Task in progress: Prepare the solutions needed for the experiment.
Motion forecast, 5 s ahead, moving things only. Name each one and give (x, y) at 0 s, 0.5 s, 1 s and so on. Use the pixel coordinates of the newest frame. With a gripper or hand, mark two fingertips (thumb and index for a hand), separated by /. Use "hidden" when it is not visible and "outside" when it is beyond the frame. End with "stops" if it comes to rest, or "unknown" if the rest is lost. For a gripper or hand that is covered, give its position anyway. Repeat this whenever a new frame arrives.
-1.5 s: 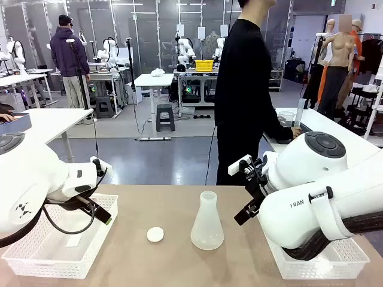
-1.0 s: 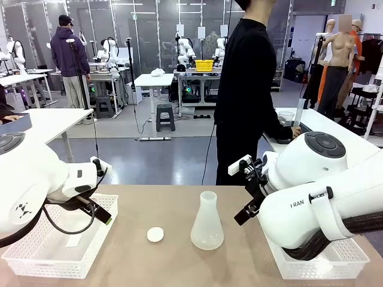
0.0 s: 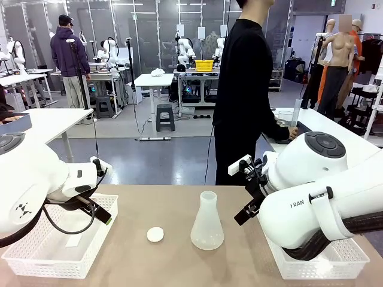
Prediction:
hand on the right: (278, 116)/(283, 120) (277, 116)/(282, 120) (276, 117)/(281, 121) (275, 117)/(280, 121) (275, 117)/(280, 121) (275, 117)/(280, 120) (275, 116)/(280, 119) (274, 115)/(280, 118) (274, 114)/(279, 117) (276, 111)/(280, 113) (277, 110)/(280, 113)
robot's left gripper: (108, 221)/(89, 208) (108, 221)/(89, 208) (111, 220)/(92, 208) (120, 214)/(101, 206) (123, 214)/(104, 207) (122, 188)/(111, 193) (124, 187)/(112, 192) (120, 175)/(107, 179) (115, 170)/(107, 179) (115, 158)/(116, 175) (100, 147)/(111, 171)
robot's right gripper: (259, 206)/(238, 221) (259, 206)/(238, 221) (259, 204)/(238, 218) (254, 191)/(230, 196) (248, 195)/(225, 198) (239, 181)/(220, 172) (238, 181)/(219, 172) (241, 173)/(227, 158) (237, 170)/(227, 153) (229, 169)/(225, 150) (227, 167)/(226, 149)

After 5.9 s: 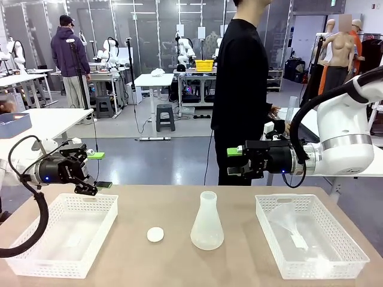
clear plastic beaker: (283, 120) (284, 118) (277, 118) (256, 121) (228, 126) (215, 133) (217, 148) (220, 158) (218, 159) (214, 158) (206, 156)
clear graduated cylinder: (289, 117) (282, 114) (261, 115) (228, 117) (194, 122) (178, 128) (175, 139) (172, 149) (164, 153) (158, 155) (153, 157)
hand on the left: (288, 124)/(291, 129) (282, 120)/(286, 124) (262, 120)/(264, 125) (229, 123)/(231, 127) (196, 128)/(196, 133) (182, 134)/(180, 141) (181, 146)/(177, 153) (177, 155)/(174, 164) (169, 160)/(167, 168) (164, 163)/(162, 171) (159, 165)/(158, 172)
hand on the right: (277, 109)/(281, 112) (276, 107)/(279, 110) (271, 106)/(276, 110) (254, 108)/(261, 113) (229, 113)/(237, 119) (219, 119)/(226, 130) (222, 132)/(229, 146) (226, 141)/(231, 156) (222, 141)/(230, 154) (217, 140)/(225, 151) (209, 138)/(217, 149)
robot's right gripper: (227, 171)/(227, 152) (229, 176)/(227, 161) (259, 180)/(254, 181) (252, 181)/(247, 180) (289, 192)/(290, 203) (288, 191)/(289, 203) (287, 176)/(294, 192) (284, 176)/(291, 192) (279, 184)/(287, 200) (278, 194)/(289, 207) (278, 203)/(290, 214)

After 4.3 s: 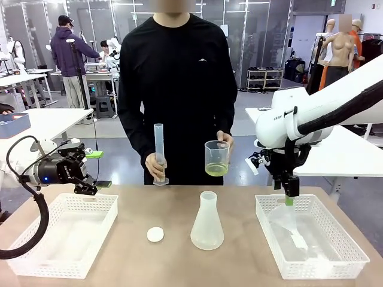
clear plastic funnel: (287, 222) (287, 222) (287, 222) (287, 222) (287, 222) (287, 213) (287, 189) (288, 172) (289, 166) (290, 161) (273, 157)
clear plastic beaker: (217, 158) (209, 157) (202, 155) (200, 161) (202, 167) (204, 168) (208, 169) (210, 169) stops
clear graduated cylinder: (160, 155) (155, 156) (150, 157) (150, 157) (151, 157) (156, 158) (157, 158) stops
hand on the left: (166, 163)/(163, 170) (161, 164)/(159, 171) (157, 166)/(155, 172) (157, 166)/(154, 172) (160, 165)/(156, 172) (164, 166)/(161, 174) (165, 166)/(162, 174) stops
hand on the right: (220, 141)/(229, 151) (212, 139)/(221, 150) (204, 137)/(212, 148) (205, 143)/(212, 156) (208, 149)/(215, 162) (210, 150)/(217, 163) (213, 150)/(222, 163) (215, 150)/(224, 162) stops
robot's right gripper: (278, 191)/(288, 205) (277, 199)/(289, 211) (280, 207)/(292, 217) (284, 212)/(291, 217) (288, 213)/(289, 213) (292, 210)/(293, 210) (287, 184)/(288, 184) (291, 159)/(291, 160) (298, 158)/(298, 159) stops

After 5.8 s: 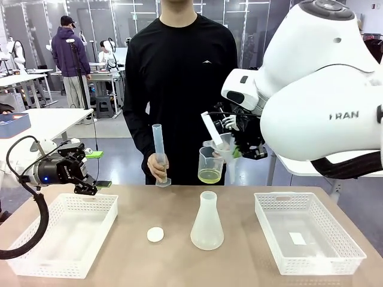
clear plastic funnel: (226, 152) (214, 153) (212, 153) (208, 157) (204, 161) (203, 167) (204, 174) (205, 178) (206, 181) (206, 184) (206, 188)
robot's right gripper: (238, 153)/(238, 154) (223, 155)/(224, 156) (223, 155)/(224, 156) (217, 159)/(218, 160) (214, 165)/(214, 166) (212, 171)/(213, 172) (214, 180)/(215, 181) (214, 183)/(215, 184) (215, 186)/(215, 187) (214, 187)/(217, 192) (212, 181)/(221, 200)

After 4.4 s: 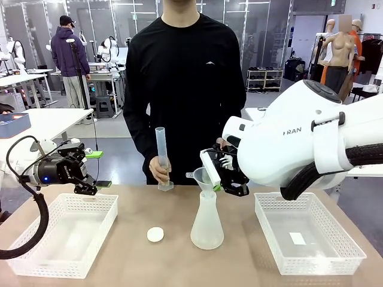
clear plastic beaker: (215, 165) (217, 166) (217, 165) (216, 165) (219, 163) (223, 161) (229, 153) (230, 155) (230, 157) (233, 158) (233, 159)
clear graduated cylinder: (163, 159) (165, 159) (165, 159) (163, 158) (160, 158) (157, 159) (162, 156) (169, 158) (172, 160) stops
hand on the left: (171, 167)/(167, 174) (173, 167)/(169, 174) (172, 167)/(169, 174) (171, 166)/(167, 173) (167, 165)/(163, 171) (163, 164)/(158, 170) (162, 154)/(159, 166) (166, 151)/(163, 166) (170, 152)/(165, 166) (171, 151)/(166, 164) (171, 149)/(166, 163)
hand on the right: (220, 146)/(228, 158) (221, 148)/(230, 159) (221, 148)/(229, 159) (220, 147)/(228, 158) (223, 145)/(231, 155) (227, 142)/(235, 151) (232, 133)/(244, 144) (229, 136)/(238, 142) (225, 139)/(233, 142) (222, 141)/(232, 142) (221, 141)/(230, 142)
robot's right gripper: (215, 187)/(216, 189) (212, 183)/(220, 199) (212, 177)/(224, 203) (211, 176)/(225, 204) (211, 176)/(225, 204) (216, 153)/(225, 185) (271, 151)/(270, 170) (282, 154)/(277, 164) (284, 167)/(276, 173) (270, 178)/(269, 164) (274, 173)/(279, 152)

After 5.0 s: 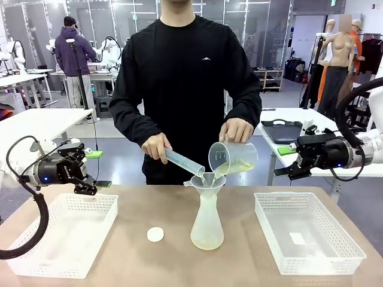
clear plastic beaker: (233, 159) (232, 157) (231, 156) (231, 156) (231, 157) (228, 157) (222, 156) (216, 155) (223, 155) (266, 165) (294, 189)
clear graduated cylinder: (174, 158) (174, 155) (173, 154) (173, 154) (174, 155) (171, 155) (165, 153) (158, 151) (162, 150) (200, 151) (252, 167)
hand on the left: (171, 149)/(166, 163) (172, 146)/(166, 160) (172, 145)/(165, 158) (173, 145)/(165, 157) (173, 146)/(166, 159) (171, 148)/(164, 160) (166, 150)/(161, 160) (162, 152)/(158, 159) (167, 153)/(164, 159) (201, 153)/(203, 161) (255, 168)/(257, 174)
hand on the right: (221, 141)/(230, 142) (218, 141)/(226, 140) (214, 142)/(221, 141) (212, 143)/(219, 142) (214, 142)/(222, 141) (217, 140)/(226, 141) (218, 140)/(226, 144) (220, 139)/(227, 147) (228, 140)/(236, 149) (262, 146)/(272, 149) (292, 166)/(302, 166)
robot's right gripper: (274, 173)/(279, 152) (281, 177)/(284, 153) (282, 177)/(284, 153) (282, 177)/(284, 153) (282, 177)/(284, 153) (282, 177)/(284, 153) (282, 177)/(284, 153) (282, 177)/(284, 153) (282, 177)/(284, 152) (282, 177)/(284, 152) (285, 180)/(282, 157)

